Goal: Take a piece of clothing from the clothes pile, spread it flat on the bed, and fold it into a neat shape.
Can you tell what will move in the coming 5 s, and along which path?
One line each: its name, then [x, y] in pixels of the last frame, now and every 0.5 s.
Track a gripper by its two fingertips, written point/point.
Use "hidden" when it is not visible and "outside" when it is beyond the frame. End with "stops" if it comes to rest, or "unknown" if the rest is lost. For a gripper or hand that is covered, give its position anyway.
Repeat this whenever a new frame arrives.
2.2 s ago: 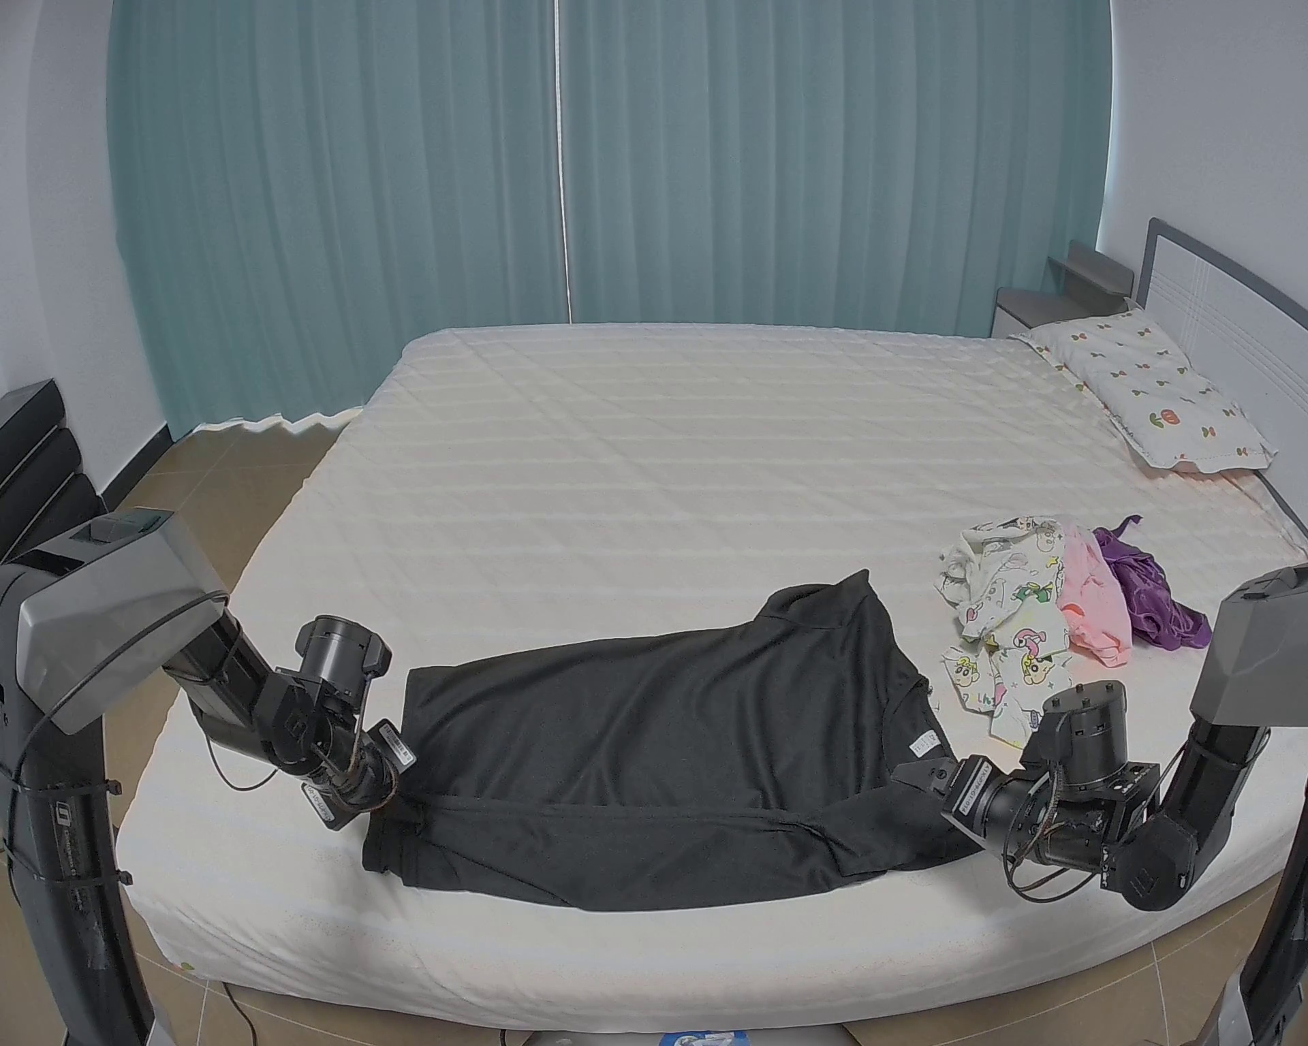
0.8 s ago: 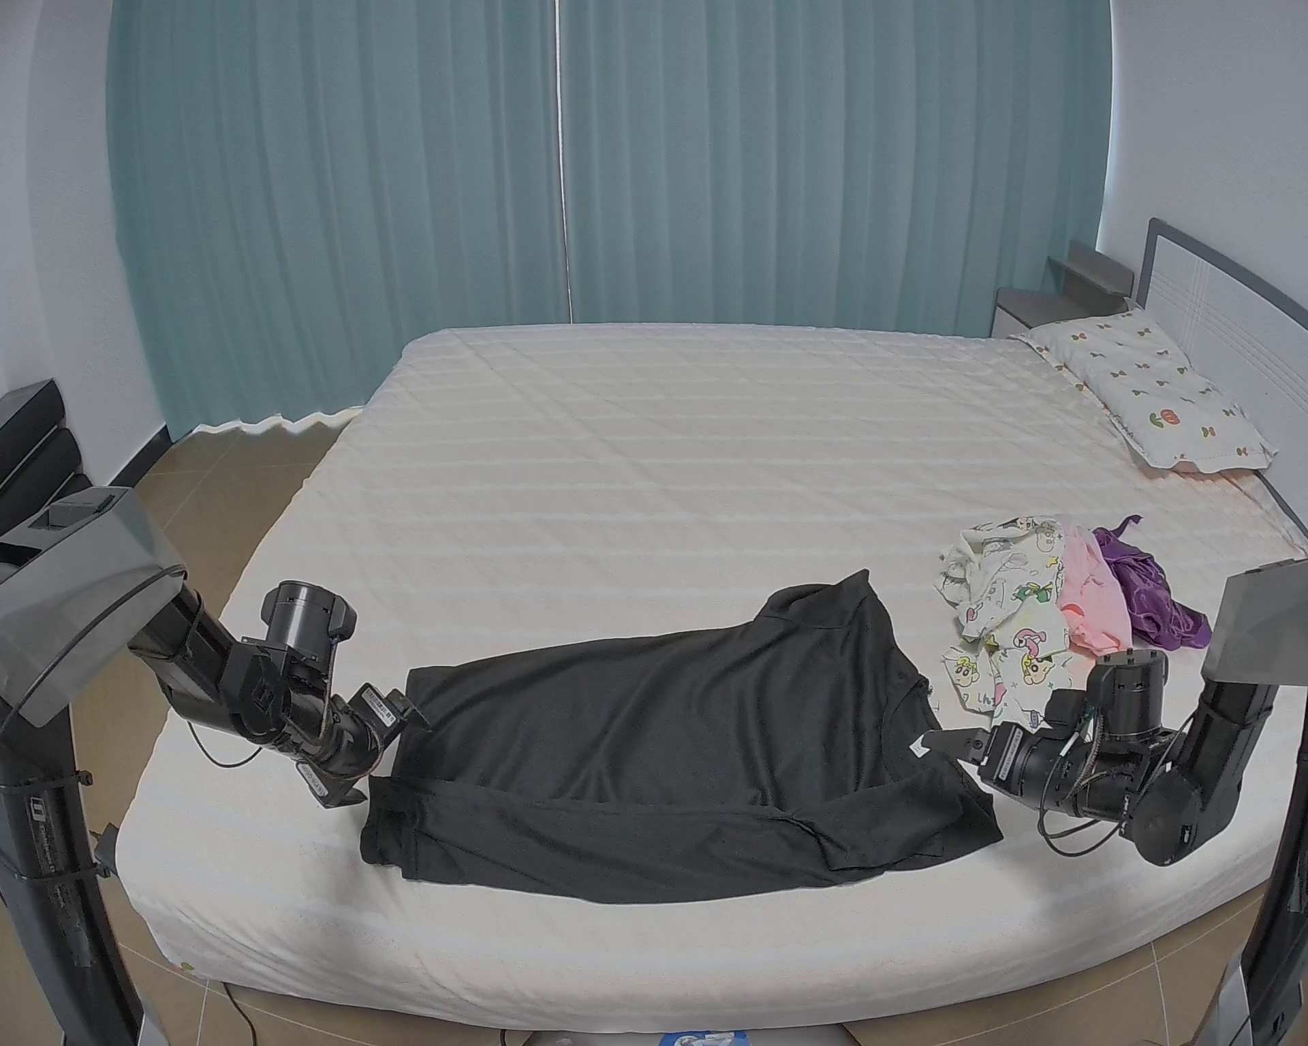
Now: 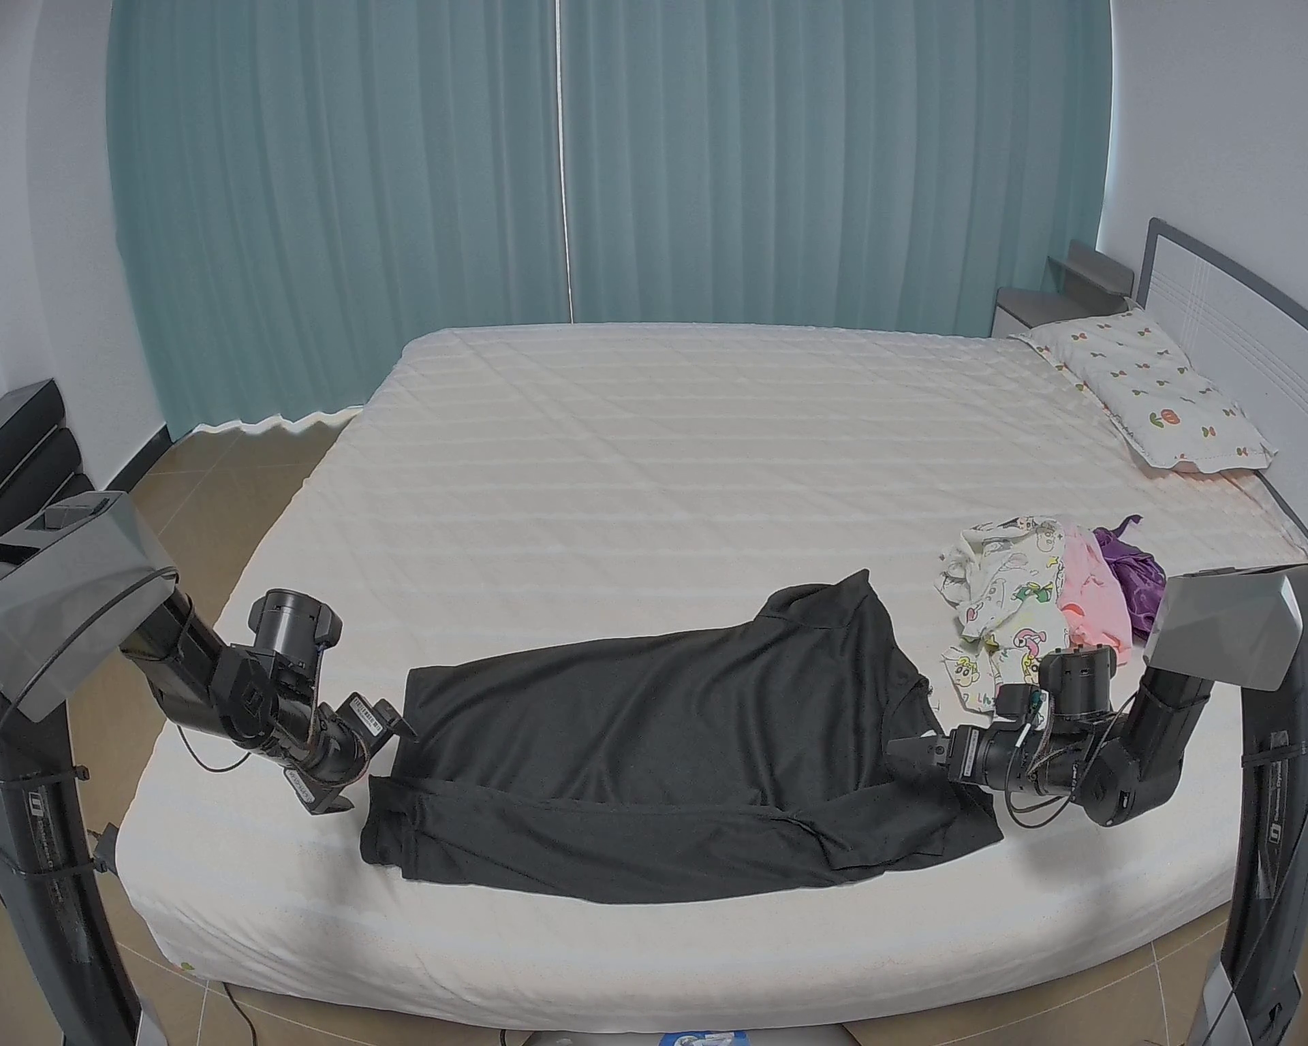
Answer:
robot's left gripper: [352, 802]/[413, 738] [347, 810]/[409, 748] [341, 810]/[401, 747] [341, 810]/[402, 749] [342, 811]/[403, 750] [348, 802]/[409, 740] [372, 794]/[438, 738] [396, 779]/[399, 775] [375, 772]/[379, 769] [380, 776]/[384, 772] [386, 779]/[390, 775]
robot's right gripper: [896, 740]/[950, 751] [891, 755]/[946, 762] [929, 755]/[932, 756] [937, 730]/[940, 731] [953, 709]/[955, 710] [947, 720]/[950, 721] [945, 722]/[948, 723] [945, 718]/[948, 718] [947, 709]/[950, 710] stops

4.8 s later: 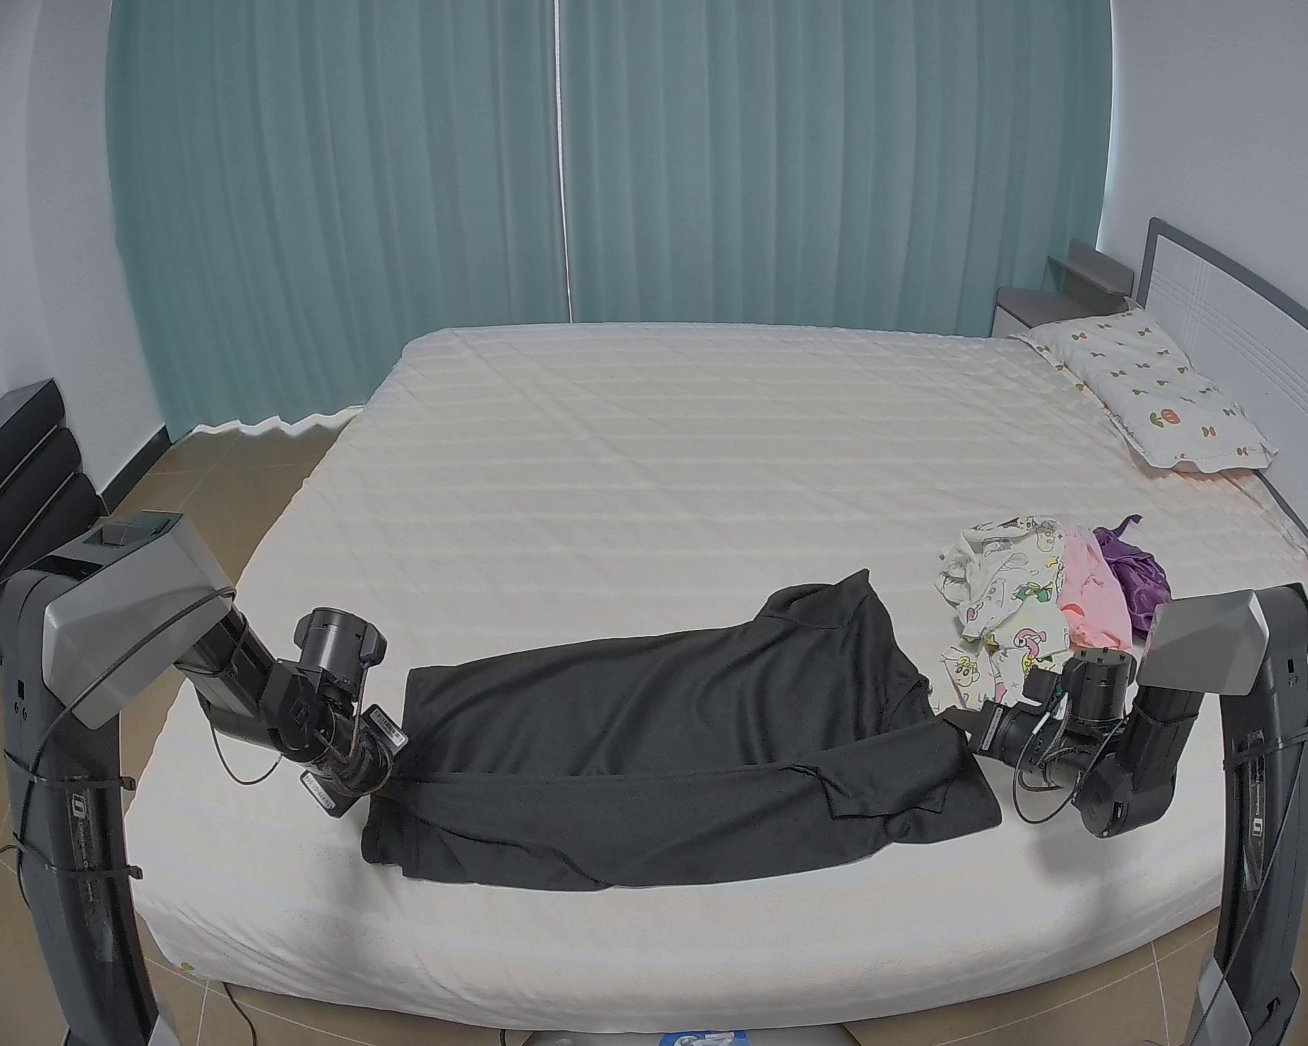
robot's left gripper: [383, 778]/[387, 774] [388, 780]/[395, 773] [359, 807]/[420, 746] [346, 809]/[405, 746] [347, 806]/[406, 742] [356, 802]/[413, 735] [362, 748]/[415, 678] [398, 691]/[457, 639] [395, 693]/[452, 649] [430, 687]/[435, 683] [422, 679]/[425, 677]
robot's right gripper: [952, 707]/[955, 708] [946, 709]/[956, 712] [950, 674]/[995, 705] [968, 666]/[1003, 713] [964, 674]/[999, 721] [963, 676]/[998, 722] [960, 676]/[996, 723] [955, 679]/[991, 725] [947, 685]/[985, 730] [928, 666]/[967, 710] [887, 610]/[939, 650]

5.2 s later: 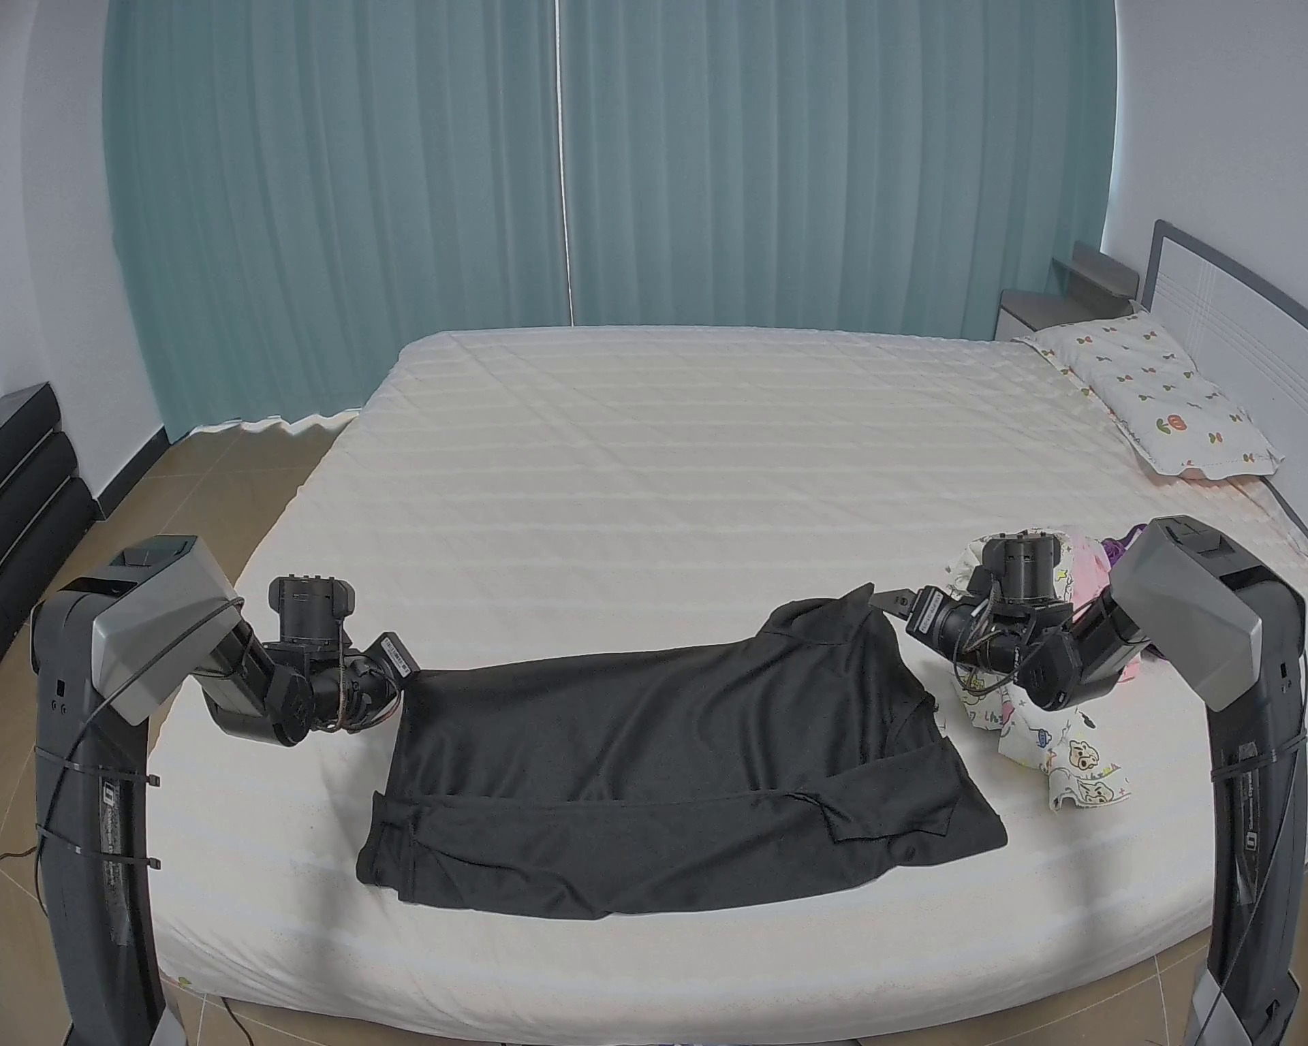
black T-shirt: [693, 772] [687, 772] [683, 772] [683, 772] [678, 765] [673, 754] [672, 747] stops
robot's left gripper: [409, 676]/[412, 674] [370, 670]/[372, 667] [370, 673]/[373, 669] [370, 675]/[373, 671] [369, 663]/[372, 660] [367, 643]/[370, 640] [369, 640]/[371, 637] [369, 648]/[373, 646] [376, 650]/[379, 647] [366, 637]/[369, 635] [371, 654]/[374, 651]
robot's right gripper: [873, 593]/[929, 629] [854, 608]/[907, 639] [833, 596]/[887, 622] [844, 607]/[852, 610] [869, 598]/[873, 600] [884, 577]/[887, 579] [893, 573]/[897, 575] [913, 574]/[917, 576] [920, 572]/[923, 573] [914, 566]/[917, 568] [905, 578]/[908, 580]

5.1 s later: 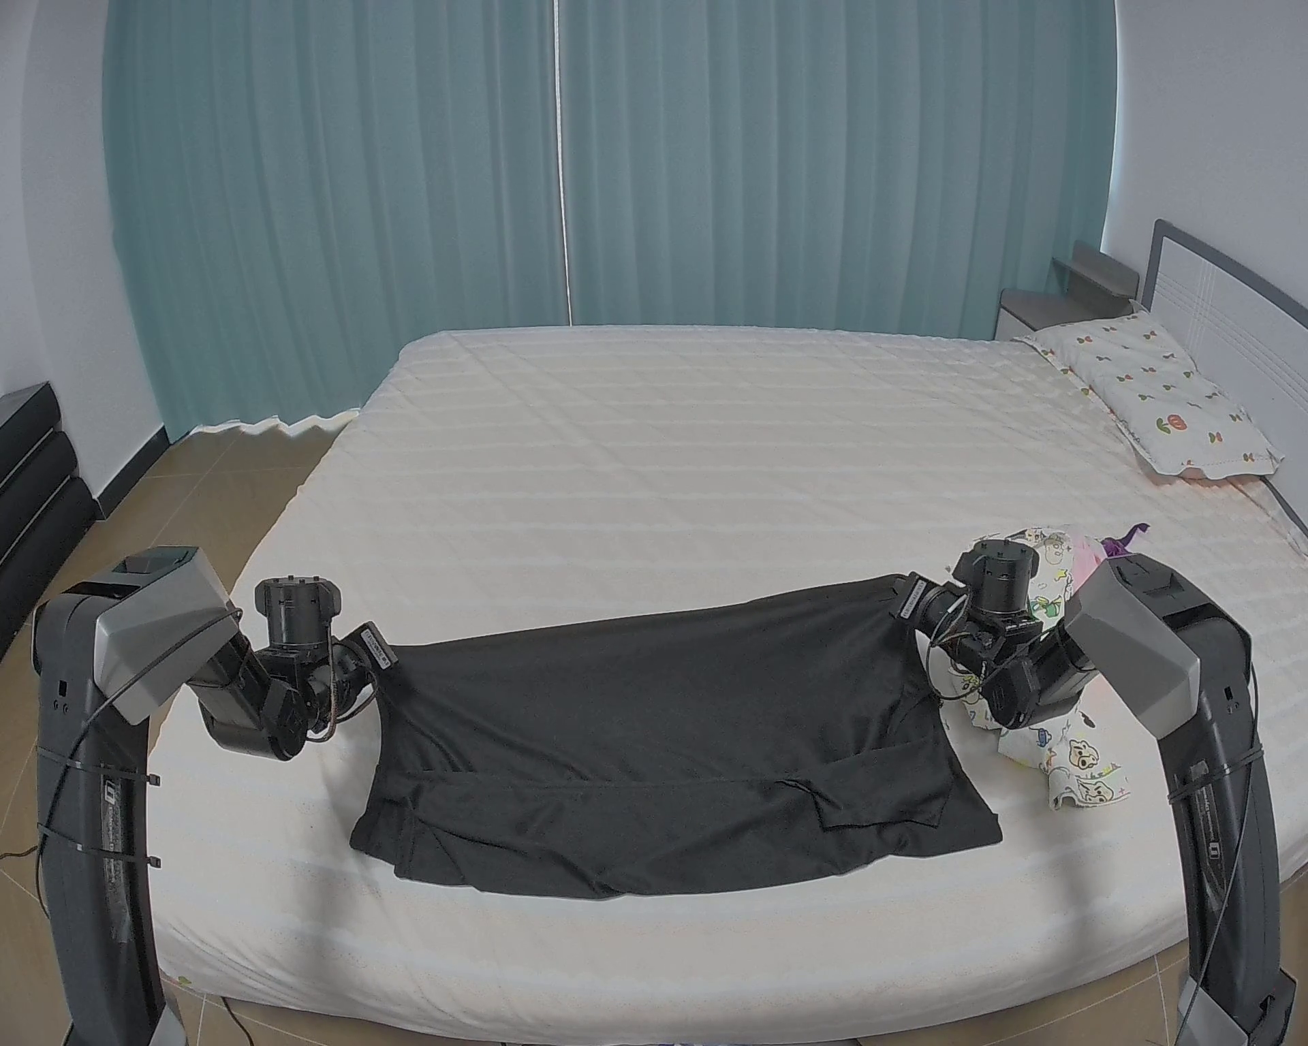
black T-shirt: [679, 744] [683, 768] [685, 783] stops
robot's left gripper: [370, 653]/[373, 651] [364, 690]/[368, 688] [375, 767]/[379, 765] [342, 795]/[410, 776] [334, 783]/[382, 727] [350, 758]/[394, 694] [353, 760]/[398, 696] [352, 762]/[398, 699] [342, 776]/[391, 713] [356, 779]/[411, 719] [385, 755]/[388, 752]
robot's right gripper: [909, 579]/[912, 580] [915, 632]/[919, 633] [921, 707]/[925, 708] [902, 698]/[966, 703] [892, 633]/[951, 659] [855, 658]/[917, 677] [896, 692]/[900, 692] [928, 703]/[931, 703] [910, 694]/[970, 709] [920, 678]/[977, 719] [908, 687]/[967, 736]

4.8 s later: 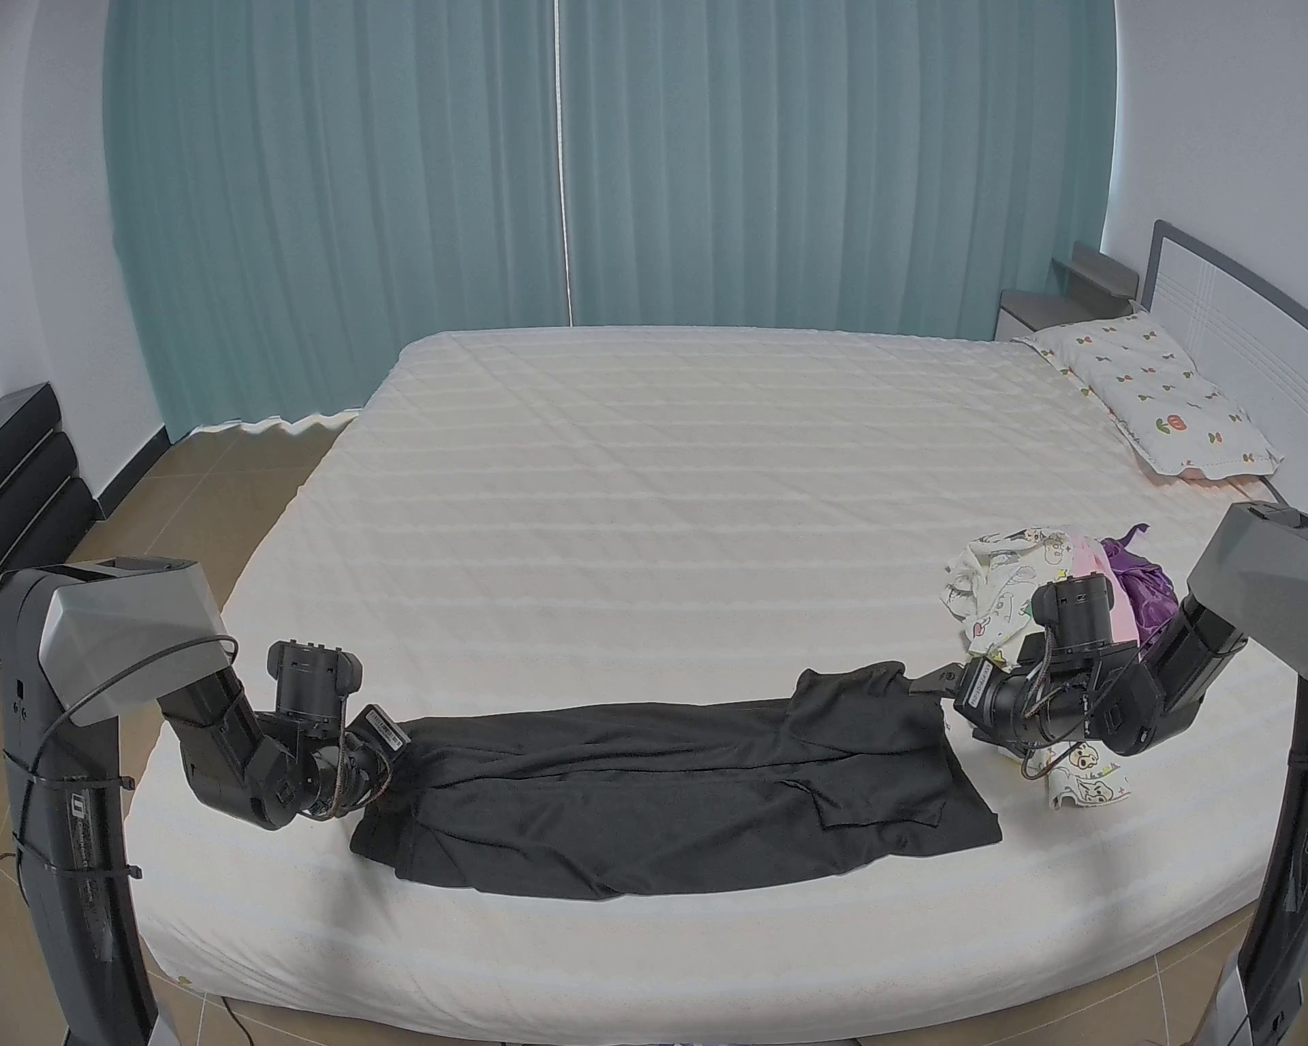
black T-shirt: [687, 789] [685, 788] [682, 787] [680, 786] [679, 785] [673, 772] [660, 740] [672, 770] [679, 789] stops
robot's left gripper: [382, 761]/[397, 745] [372, 737]/[375, 734] [362, 709]/[365, 706] [362, 703]/[364, 700] [359, 702]/[362, 698] [356, 673]/[358, 669] [338, 625]/[341, 621] [341, 693]/[344, 690] [355, 758]/[358, 755] [359, 787]/[362, 785] [321, 809]/[385, 758]
robot's right gripper: [917, 683]/[976, 728] [899, 701]/[958, 753] [889, 683]/[941, 745] [869, 690]/[924, 753] [885, 712]/[893, 721] [899, 671]/[902, 675] [890, 591]/[893, 594] [892, 666]/[895, 669] [903, 713]/[907, 716] [914, 722]/[917, 725] [910, 676]/[969, 724]

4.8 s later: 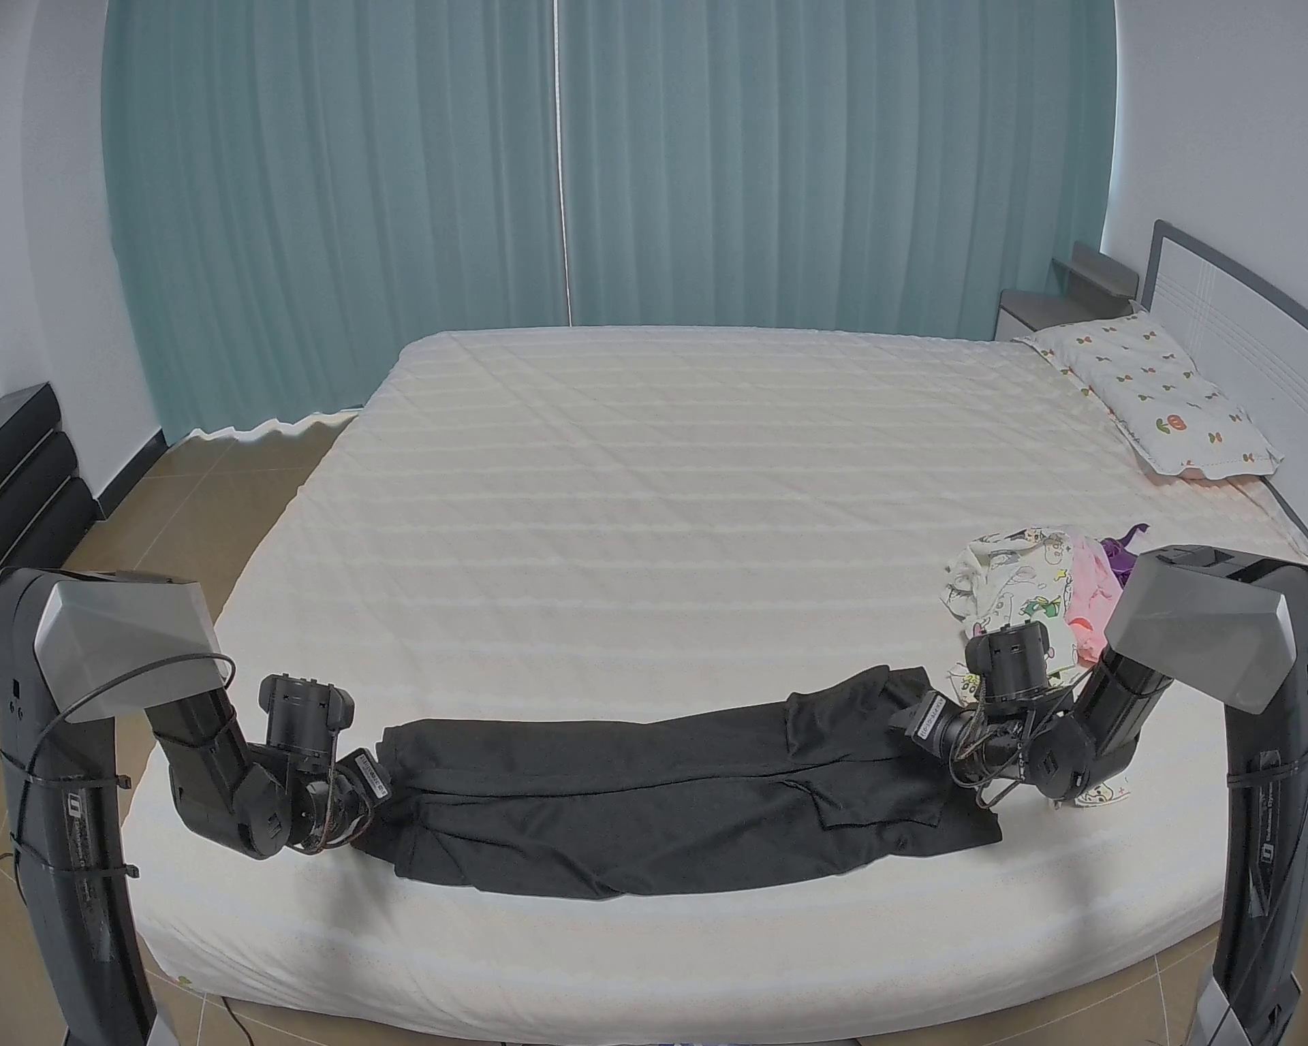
robot's left gripper: [333, 808]/[390, 773] [336, 801]/[386, 732] [341, 795]/[386, 722] [342, 800]/[388, 728] [343, 805]/[389, 733] [344, 808]/[391, 737] [344, 809]/[391, 738] [344, 808]/[391, 737] [344, 809]/[391, 738] [344, 810]/[392, 739] [345, 751]/[401, 689]
robot's right gripper: [896, 708]/[948, 745] [895, 638]/[956, 684] [842, 639]/[911, 667] [874, 655]/[878, 656] [876, 629]/[879, 630] [852, 638]/[921, 658] [861, 673]/[925, 685] [908, 702]/[912, 703] [931, 707]/[934, 708] [913, 698]/[971, 723] [947, 693]/[994, 748]

